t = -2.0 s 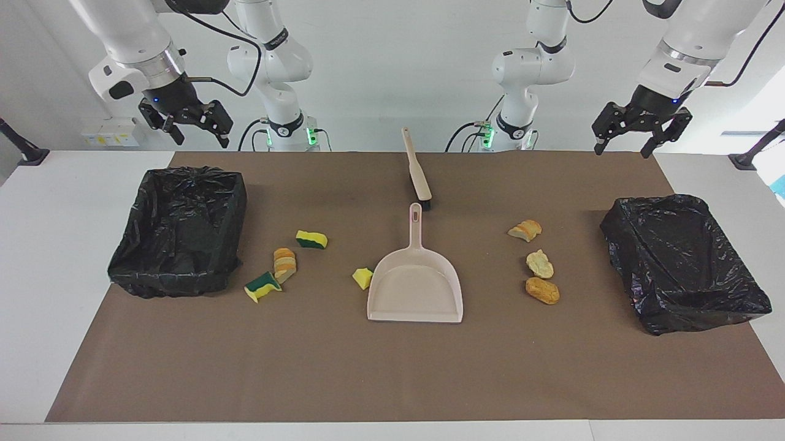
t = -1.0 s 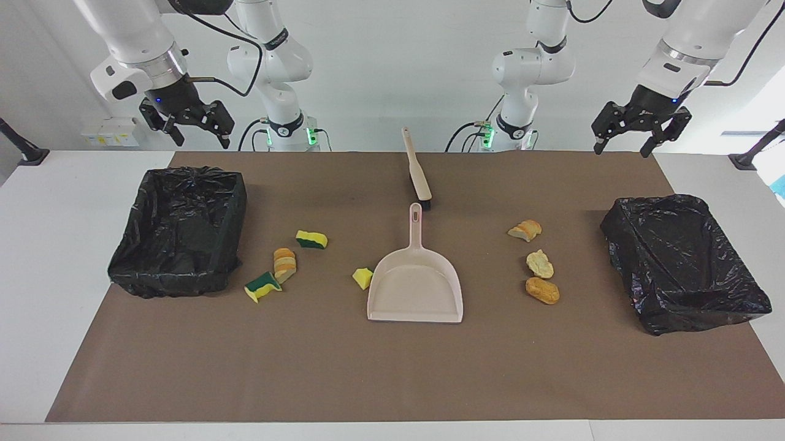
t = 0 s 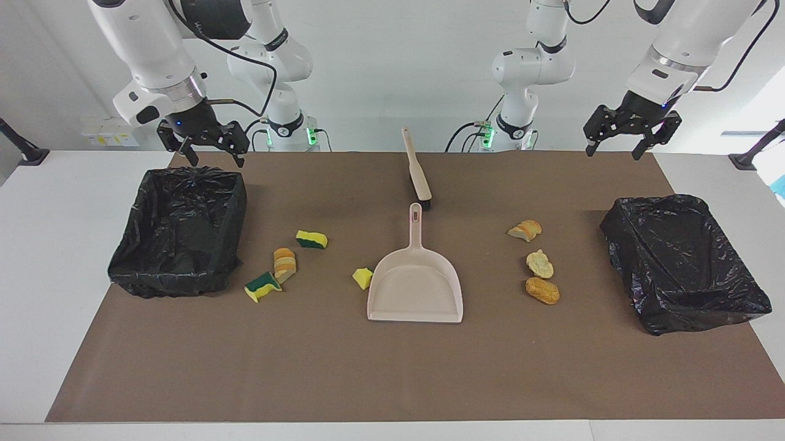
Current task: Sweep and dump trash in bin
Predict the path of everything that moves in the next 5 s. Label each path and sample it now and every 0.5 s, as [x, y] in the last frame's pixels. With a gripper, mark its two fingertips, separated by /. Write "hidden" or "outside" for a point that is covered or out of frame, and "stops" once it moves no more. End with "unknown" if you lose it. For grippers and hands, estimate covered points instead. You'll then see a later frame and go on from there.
hand brush with black bristles: [417, 172] [417, 172] [417, 172] [417, 172] [417, 172] [417, 172] [417, 172] [416, 172] [417, 171] [435, 168] [487, 184]
robot's left gripper: [583, 153]/[626, 156] [544, 150]/[585, 152] [520, 145]/[559, 145] [495, 140]/[533, 140] [456, 143]/[490, 140] [402, 140]/[432, 139] [394, 153]/[422, 149] [400, 157]/[418, 154] [405, 156]/[412, 155] [420, 140]/[428, 139] [494, 156]/[503, 156]
robot's right gripper: [199, 165]/[241, 166] [204, 167]/[246, 168] [217, 170]/[258, 170] [230, 174]/[271, 173] [255, 192]/[294, 189] [281, 210]/[319, 206] [283, 213]/[321, 209] [284, 213]/[321, 209] [284, 213]/[321, 209] [299, 215]/[337, 213] [341, 218]/[377, 219]

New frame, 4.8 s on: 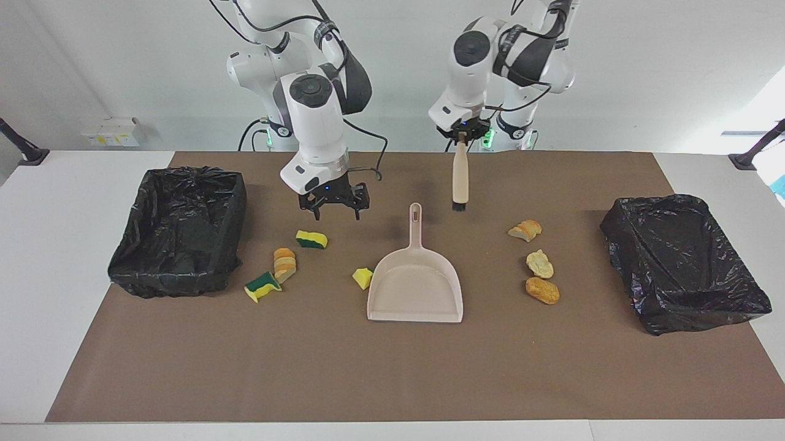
pink dustpan: [415, 277] [415, 277] [415, 277] [415, 277] [415, 277] [414, 277] [412, 274] [392, 272] [394, 263] [399, 258] [406, 256]
hand brush with black bristles: [460, 172] [535, 208] [593, 238] [583, 242] [587, 241] [585, 239] [584, 239] [572, 239] [537, 233] [539, 243] [560, 261]
striped bread piece: [540, 263] [540, 263] [540, 263] [540, 263] [540, 263] [540, 263] [540, 263] [540, 263] [523, 263] [512, 266] [504, 270]
small yellow sponge piece: [363, 278] [363, 278] [363, 278] [363, 278] [363, 278] [363, 278] [362, 276] hidden hidden hidden [378, 272]
robot's left gripper: [460, 145]/[469, 145] [546, 179]/[556, 179] [587, 207]/[597, 208] [578, 210]/[588, 211] [574, 214]/[584, 213] [570, 213]/[580, 212] [568, 214]/[577, 212] [554, 217]/[563, 215] [517, 210]/[526, 209] [525, 210]/[534, 208] [569, 231]/[579, 231]
robot's right gripper: [321, 218]/[358, 218] [377, 215]/[411, 217] [404, 230]/[436, 232] [404, 234]/[428, 236] [403, 232]/[425, 233] [406, 231]/[422, 233] [402, 228]/[413, 228] [361, 224]/[372, 221] [349, 231]/[356, 224] [350, 236]/[353, 227] [357, 246]/[358, 237]

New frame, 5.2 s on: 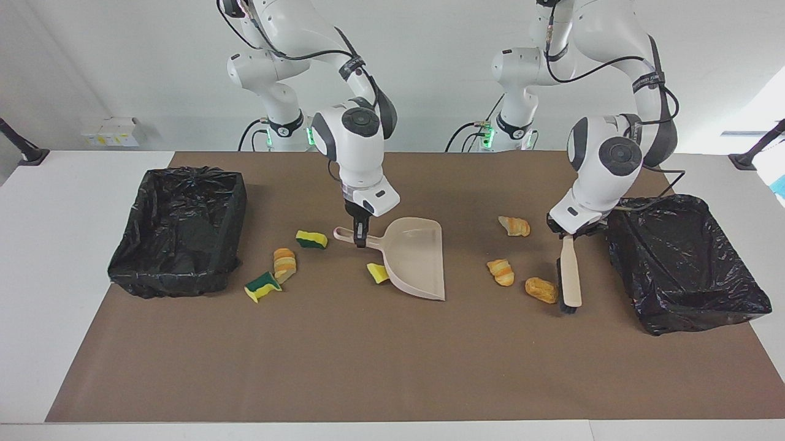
hand brush with black bristles: [568, 267] [532, 261] [512, 232] [493, 203] [534, 196] [512, 205] [483, 214] [456, 210] [465, 232] [505, 278] [473, 249]
croissant piece: [514, 225] [514, 225] [514, 225] [514, 225] [513, 225] [505, 225] [477, 232] [437, 233] [413, 233] stops
striped bread piece: [500, 272] [488, 264] [472, 258] [455, 253] [454, 252] [454, 252] [455, 251] [441, 259] [429, 265] stops
golden bread roll: [541, 289] [509, 281] [487, 279] [465, 277] [464, 277] [464, 277] [464, 277] [465, 278] [466, 278] [466, 278] [451, 253]
robot's left gripper: [562, 237]/[572, 238] [528, 232]/[537, 234] [479, 213]/[487, 214] [475, 180]/[484, 180] [518, 173]/[526, 170] [485, 192]/[493, 190] [435, 192]/[443, 191] [440, 184]/[449, 184] [509, 220]/[519, 222] [505, 251]/[514, 255] [480, 222]/[488, 225]

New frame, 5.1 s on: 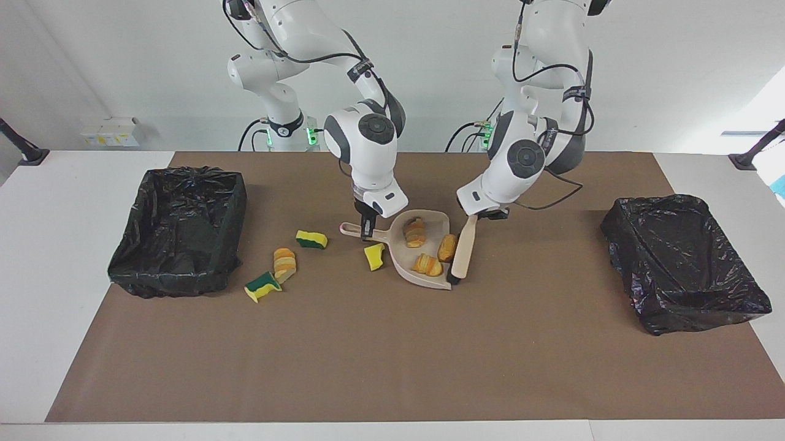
pink dustpan: [413, 247] [413, 248] [411, 249] [386, 247] [335, 241] [235, 225] [149, 206] [141, 207] [133, 199] [175, 209] [214, 222]
hand brush with black bristles: [465, 241] [458, 226] [479, 211] [511, 213] [547, 215] [568, 210] [563, 199] [557, 200] [556, 200] stops
croissant piece: [415, 232] [414, 232] [412, 233] [388, 230] [339, 224] [245, 209] [172, 196] [191, 213] [203, 223] hidden hidden
striped bread piece: [427, 265] [420, 262] [417, 263] [391, 263] [340, 258] [247, 242] [170, 225] [170, 233] [185, 236] hidden hidden
golden bread roll: [448, 247] [433, 241] [431, 243] [407, 241] [359, 234] [266, 215] [194, 201] [217, 213] [218, 217] hidden hidden
robot's left gripper: [470, 215]/[478, 219] [463, 196]/[471, 199] [501, 182]/[510, 185] [537, 182]/[548, 183] [557, 184]/[568, 184] [561, 176]/[571, 176] [555, 170]/[564, 170] [550, 172]/[559, 173] [548, 173]/[557, 174] [547, 174]/[555, 175] [542, 176]/[551, 176]
robot's right gripper: [366, 241]/[367, 232] [366, 241]/[367, 232] [351, 238]/[353, 229] [296, 231]/[300, 221] [216, 225]/[220, 215] [139, 206]/[143, 196] [68, 186]/[74, 175] [76, 178]/[84, 168] [63, 164]/[72, 155] [102, 170]/[111, 161] [195, 192]/[206, 185]

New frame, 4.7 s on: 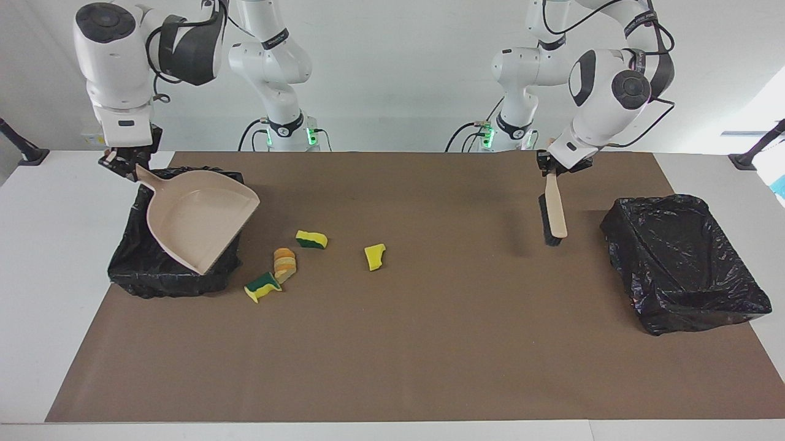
pink dustpan: [198, 214] [223, 226] [327, 227] [393, 212] [392, 217] [374, 246] [363, 275] [365, 279] [375, 281] [406, 286] [428, 292]
hand brush with black bristles: [552, 201] [550, 202] [546, 205] [518, 201] [494, 196] [463, 193] [432, 191] [428, 193] stops
robot's left gripper: [545, 174]/[554, 175] [541, 177]/[550, 177] [538, 181]/[547, 181] [512, 177]/[521, 177] [488, 171]/[497, 171] [454, 170]/[463, 170] [422, 171]/[430, 171] [418, 174]/[433, 174] [439, 177]/[472, 176] [513, 183]/[548, 185] [570, 184]/[606, 187]
robot's right gripper: [132, 178]/[142, 170] [234, 195]/[245, 188] [332, 178]/[343, 175] [378, 165]/[388, 164] [380, 169]/[390, 169] [365, 191]/[377, 190] [347, 221]/[359, 220] [350, 222]/[362, 221] [358, 224]/[371, 223] [398, 232]/[409, 231] [418, 249]/[433, 248]

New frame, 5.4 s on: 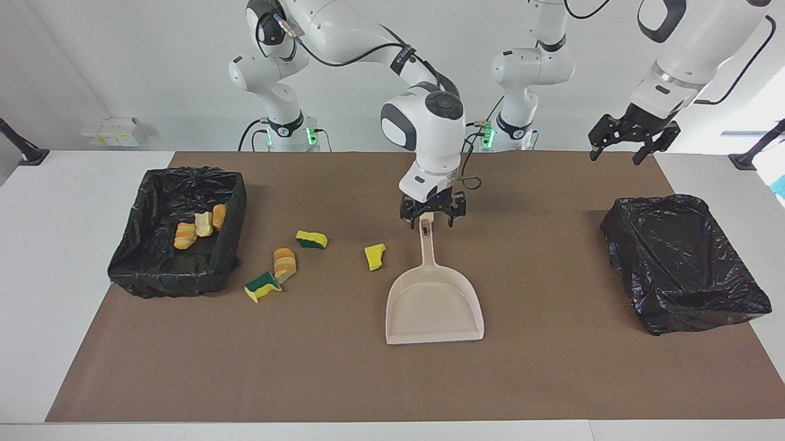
hand brush with black bristles: [426, 192] [426, 192] [426, 192] [425, 192] [418, 190] [387, 188] [321, 206] [257, 233] [254, 247] [284, 253] [313, 250]
striped bread piece: [285, 265] [285, 265] [285, 265] [285, 265] [285, 265] [285, 265] [285, 265] [285, 265] [286, 265] [305, 262] [332, 258]
green and yellow sponge: [263, 288] [263, 288] [263, 288] [263, 288] [263, 288] [263, 288] [263, 288] [263, 288] [267, 290] [288, 290] [319, 287]
yellow sponge with green base: [312, 239] [312, 239] [312, 239] [312, 239] [312, 239] [312, 239] [312, 239] [312, 239] [312, 239] [317, 238] [328, 235]
robot's left gripper: [595, 159]/[635, 162] [602, 145]/[645, 149] [602, 151]/[644, 154] [592, 151]/[634, 154] [566, 179]/[608, 180] [511, 225]/[547, 223] [427, 242]/[463, 242] [406, 241]/[440, 242] [412, 242]/[439, 243] [429, 237]/[440, 238] [469, 214]/[481, 219]
robot's right gripper: [413, 227]/[447, 226] [417, 177]/[448, 178] [413, 165]/[442, 167] [417, 169]/[433, 170] [413, 167]/[421, 168] [365, 160]/[373, 163] [318, 177]/[327, 179] [259, 200]/[269, 201] [244, 217]/[253, 216] [278, 228]/[287, 226] [313, 216]/[322, 214]

